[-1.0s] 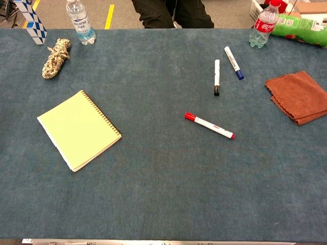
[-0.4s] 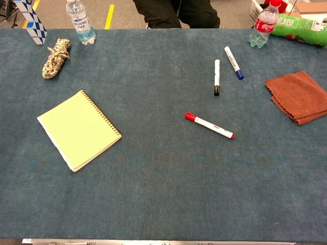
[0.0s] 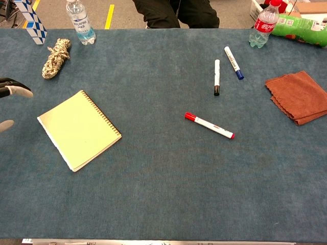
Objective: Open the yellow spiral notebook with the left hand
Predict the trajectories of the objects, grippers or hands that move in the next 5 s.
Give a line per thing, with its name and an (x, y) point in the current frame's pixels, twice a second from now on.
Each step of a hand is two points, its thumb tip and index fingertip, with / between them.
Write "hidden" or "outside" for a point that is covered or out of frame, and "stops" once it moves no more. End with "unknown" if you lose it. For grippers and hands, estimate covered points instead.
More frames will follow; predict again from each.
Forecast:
yellow spiral notebook: (79, 131) (79, 131) (79, 131) (79, 131) (84, 129) (97, 125) (110, 118) (103, 121) (64, 131) (65, 137) (72, 136)
left robot hand: (13, 122)/(33, 95) (44, 138)/(66, 109) (46, 140)/(71, 114) (47, 139)/(71, 115) (56, 137)/(79, 113) (71, 135)/(88, 112) (89, 123)/(100, 116) (80, 120)/(87, 116) (38, 112)/(44, 111) (58, 110)/(64, 111) (89, 106)/(95, 107)

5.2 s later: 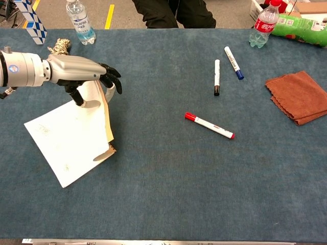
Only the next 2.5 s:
yellow spiral notebook: (73, 134) (83, 133) (88, 137) (91, 139) stops
left robot hand: (100, 104)/(106, 104) (117, 102)/(122, 101) (128, 109)/(142, 97) (128, 109)/(149, 84) (90, 88)/(110, 53) outside

